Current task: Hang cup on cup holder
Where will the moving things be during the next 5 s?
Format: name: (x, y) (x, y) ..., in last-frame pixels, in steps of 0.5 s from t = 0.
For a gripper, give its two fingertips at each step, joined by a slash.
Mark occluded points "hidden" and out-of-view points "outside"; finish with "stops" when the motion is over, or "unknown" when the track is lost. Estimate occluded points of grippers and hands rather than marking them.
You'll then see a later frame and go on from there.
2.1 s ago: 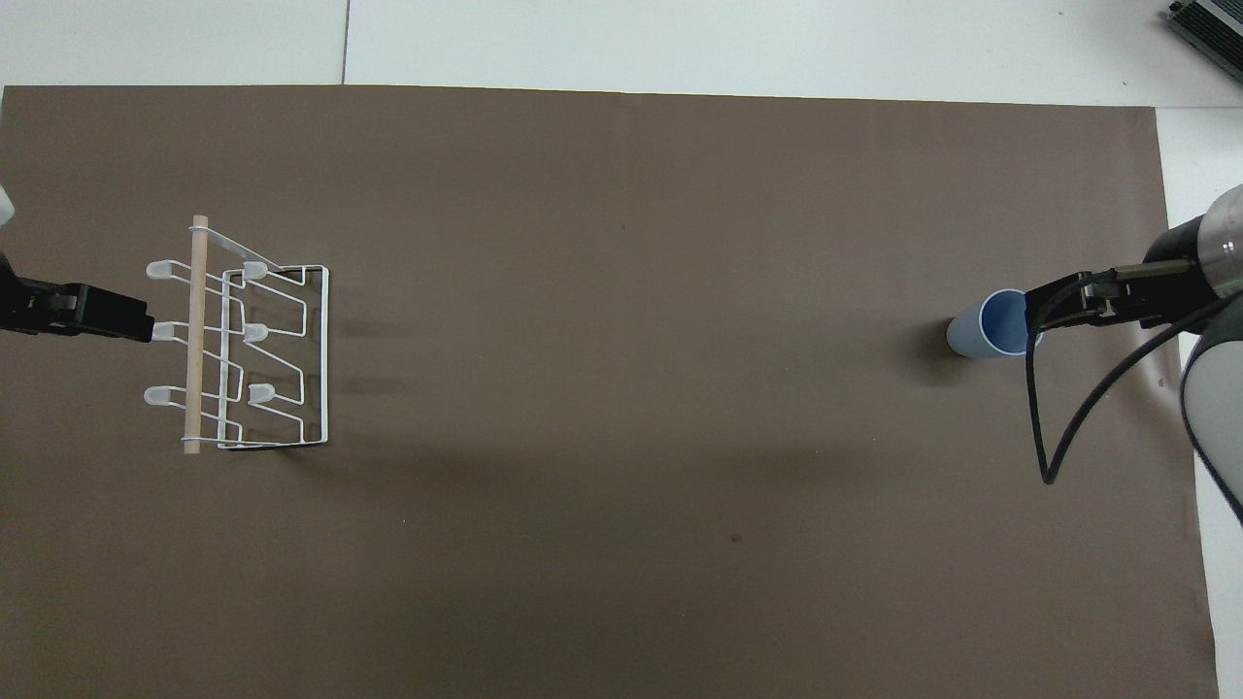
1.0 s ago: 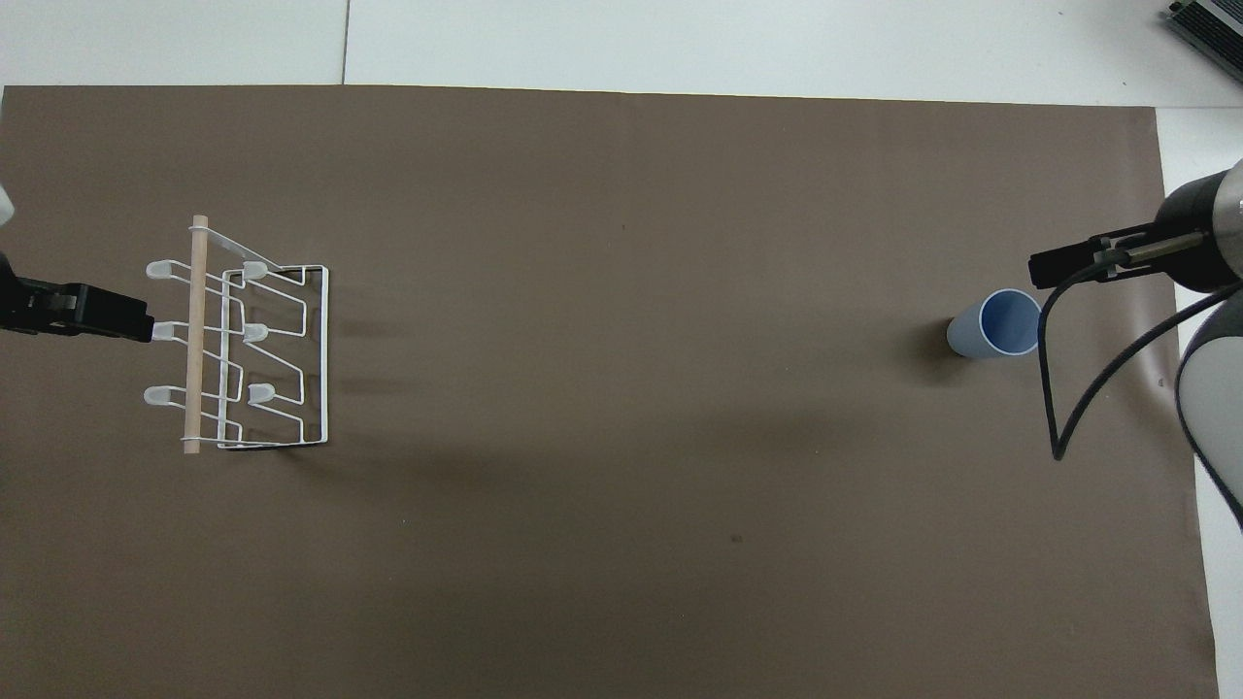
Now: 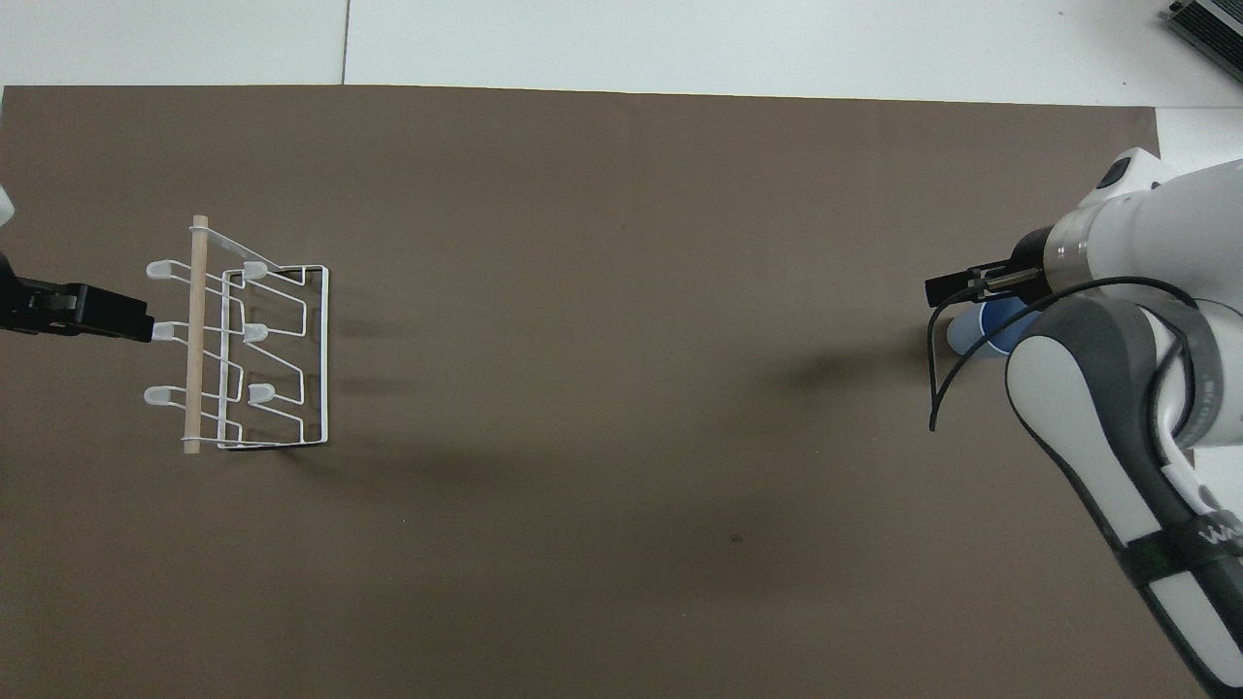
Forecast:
blue plastic cup: (992, 324) (992, 324) (992, 324) (992, 324) (991, 324) (985, 322) (987, 318) (995, 290) (947, 261) (811, 282) (617, 307)
robot's left gripper: (141, 326)/(35, 320) (141, 326)/(35, 320) (141, 326)/(35, 320) (141, 326)/(35, 320) (141, 326)/(35, 320) (141, 326)/(35, 320) (146, 331)/(41, 324) (163, 331)/(61, 334) (220, 296)/(144, 359) (264, 281)/(215, 374) (306, 260)/(301, 370)
robot's right gripper: (1008, 279)/(931, 293) (987, 293)/(915, 304) (993, 312)/(923, 321) (979, 331)/(911, 341) (963, 335)/(923, 340) (950, 331)/(944, 332) (951, 328)/(945, 329) (972, 297)/(965, 298) (918, 273)/(910, 275) (782, 297)/(775, 299) (594, 304)/(587, 303)

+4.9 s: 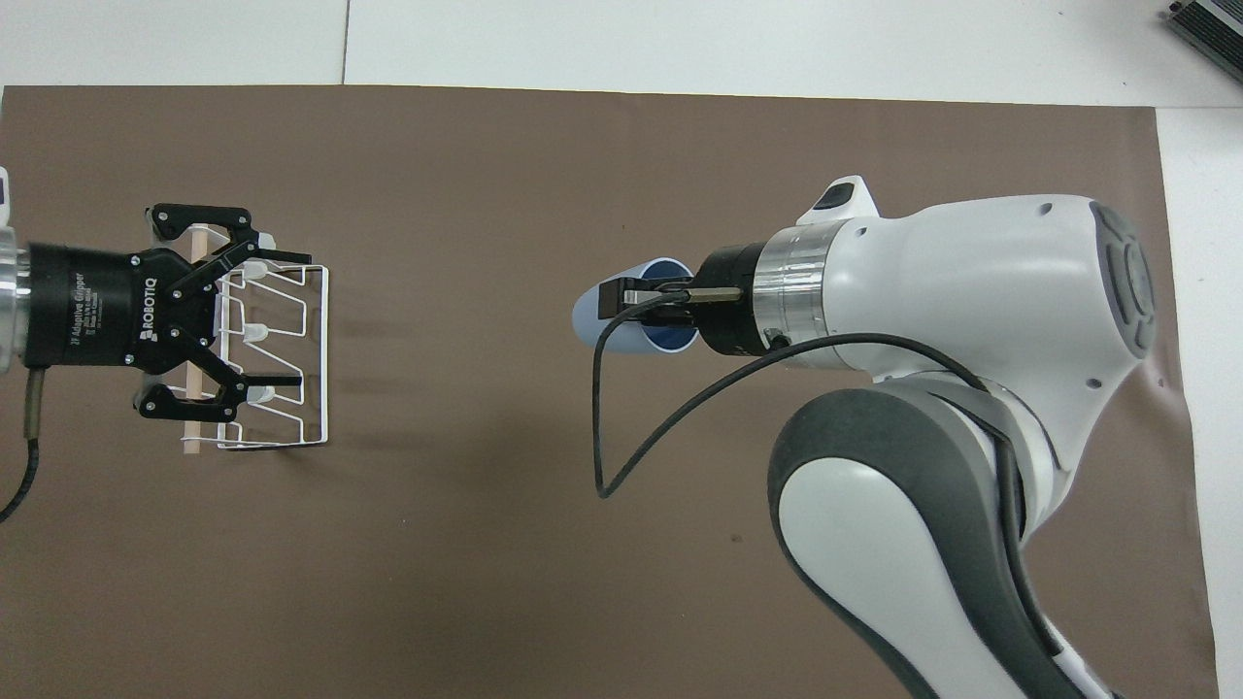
blue plastic cup: (633, 307) (523, 325) (438, 354) (399, 363) (383, 374) (386, 376) (383, 382) (341, 370) (252, 324) (239, 270) (241, 268)
robot's left gripper: (302, 259)/(293, 369) (327, 258)/(330, 368) (351, 269)/(354, 380) (348, 298)/(345, 416) (339, 310)/(332, 427) (368, 326)/(362, 423) (368, 331)/(362, 422) (331, 341)/(318, 426) (240, 276)/(219, 353) (226, 220)/(179, 281) (239, 219)/(188, 272)
robot's right gripper: (616, 308)/(608, 307) (510, 304)/(503, 300) (409, 342)/(402, 338) (381, 352)/(376, 349) (379, 355)/(374, 352) (380, 359)/(374, 357) (385, 359)/(374, 354) (491, 347)/(420, 318) (705, 298)/(630, 329) (927, 289)/(866, 321) (1050, 315)/(973, 337)

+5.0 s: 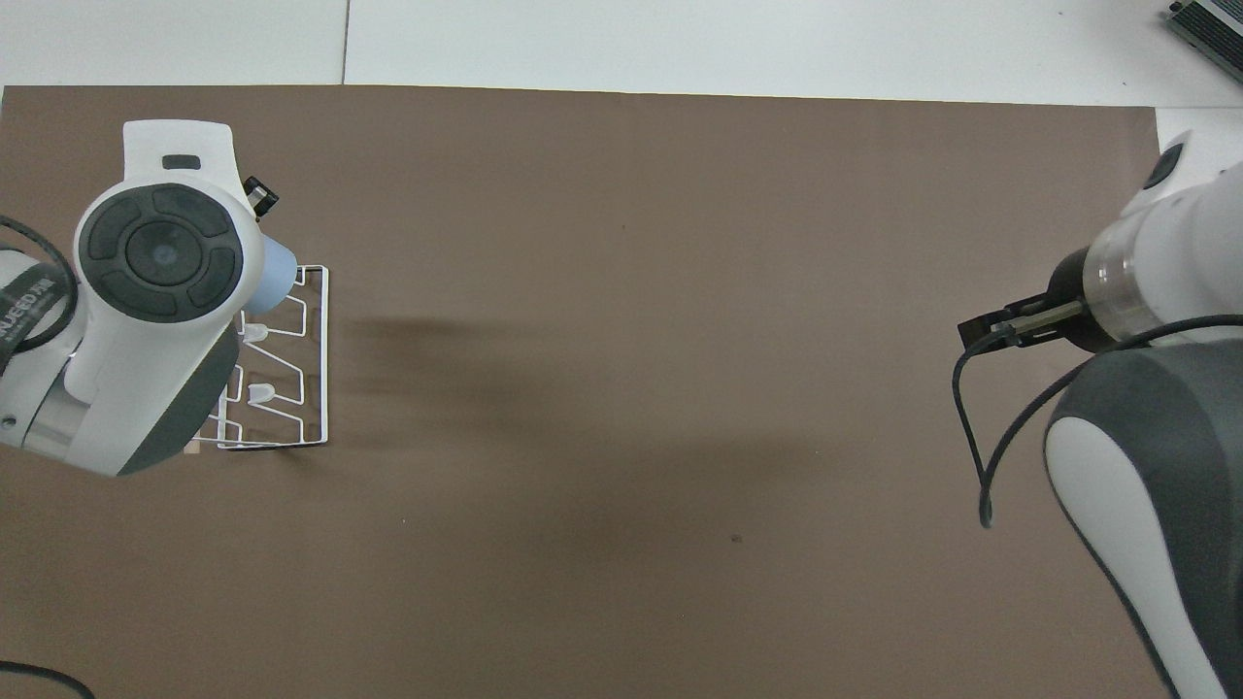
blue plastic cup: (241, 268) hidden hidden hidden hidden (276, 285) stops
robot's left gripper: (239, 219)/(188, 272) (249, 230)/(195, 279) (233, 227)/(178, 276) (247, 235)/(192, 281) (263, 243)/(205, 291) (273, 208)/(203, 264) (252, 225)/(160, 254) (181, 284)/(74, 295) (143, 342)/(29, 343) (141, 347)/(26, 345) (132, 342)/(18, 341)
robot's right gripper: (1050, 315)/(973, 337) (1078, 330)/(993, 341) (1061, 336)/(975, 342) (1076, 333)/(972, 346) stops

